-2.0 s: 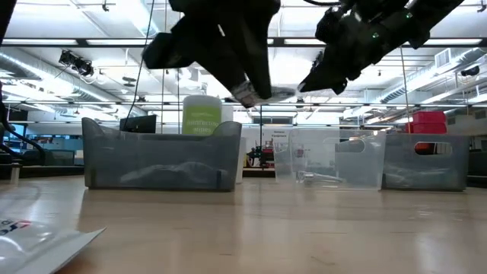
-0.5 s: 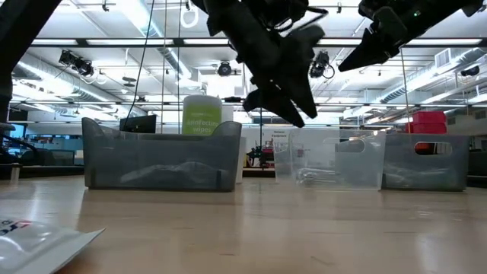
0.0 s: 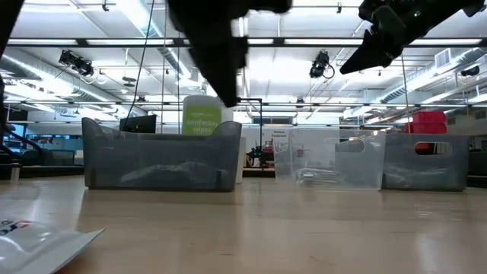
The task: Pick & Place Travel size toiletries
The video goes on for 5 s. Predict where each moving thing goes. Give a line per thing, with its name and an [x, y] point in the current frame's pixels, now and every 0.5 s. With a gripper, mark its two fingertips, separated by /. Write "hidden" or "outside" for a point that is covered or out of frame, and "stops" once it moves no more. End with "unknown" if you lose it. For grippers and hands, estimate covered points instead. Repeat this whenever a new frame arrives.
white pouch with red and blue print: [32, 246] [32, 246] [27, 230] [80, 190] [133, 149] [186, 109] [159, 161] [154, 172] stops
robot's left gripper: [236, 109]/[232, 96] [8, 129]/outside outside outside [145, 145]/[138, 146] [170, 104]/[167, 107] [133, 121]/[125, 128] [101, 83]/[97, 84] outside outside outside
robot's right gripper: [341, 71]/[341, 71] [342, 72]/[342, 72] [341, 72]/[342, 72] [341, 72]/[342, 72] [341, 72]/[341, 72] [341, 71]/[341, 71] [341, 71]/[341, 71] [341, 71]/[341, 71] [341, 71]/[341, 71] [339, 73]/[339, 73] [330, 58]/[330, 59]

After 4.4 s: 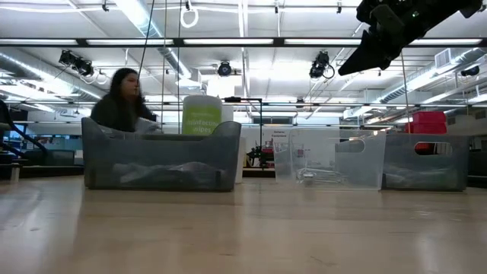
teal toothbrush in clear wrapper: hidden hidden hidden hidden [121, 23] [220, 26] [246, 37] [251, 34] [254, 29] [255, 23] [256, 23]
robot's left gripper: outside outside outside outside outside [221, 25]/[225, 23] [251, 39]/[254, 38] [261, 25]/[265, 23] [260, 22]/[264, 20] [262, 17]/[266, 15] [263, 16]/[267, 13]
robot's right gripper: [340, 73]/[340, 73] [332, 62]/[332, 62] [328, 55]/[328, 55] [330, 57]/[330, 57] [316, 46]/[316, 47] [286, 40]/[285, 42] [285, 52]/[282, 59] [263, 31]/[258, 47] [256, 31]/[253, 45] [254, 26]/[252, 42] [253, 25]/[253, 31]

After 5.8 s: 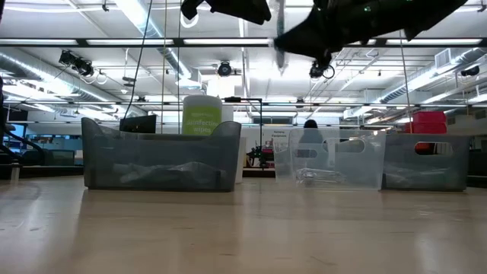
teal toothbrush in clear wrapper: [281, 34] [340, 72] [398, 134] [421, 174] stops
robot's left gripper: [263, 21]/[269, 17] [263, 21]/[269, 17] [265, 21]/[271, 17] [266, 21]/[272, 17] [266, 21]/[272, 17] [274, 22]/[280, 15] [127, 73]/[134, 66] outside outside outside [176, 95]/[184, 89]
robot's right gripper: [274, 43]/[274, 45] [341, 87]/[342, 87] [401, 125]/[403, 125] [380, 118]/[381, 119] [311, 35]/[311, 39] [309, 46]/[310, 50] stops

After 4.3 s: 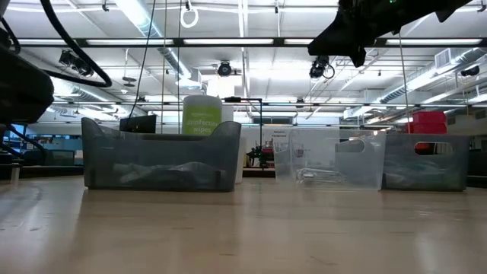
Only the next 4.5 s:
robot's left gripper: outside [105, 124]/[118, 115] [200, 110]/[209, 107] [195, 122]/[200, 120] [197, 42]/[202, 37] [165, 1]/outside [136, 20]/[133, 14] [130, 49]/[128, 46] [130, 60]/[129, 58] [131, 62]/[129, 59]
robot's right gripper: [309, 49]/[310, 52] [309, 49]/[309, 52] [308, 47]/[309, 50] [309, 49]/[310, 53] [333, 18]/[332, 22] outside outside [430, 6]/[422, 10] [423, 36]/[415, 39] [422, 50]/[414, 53]

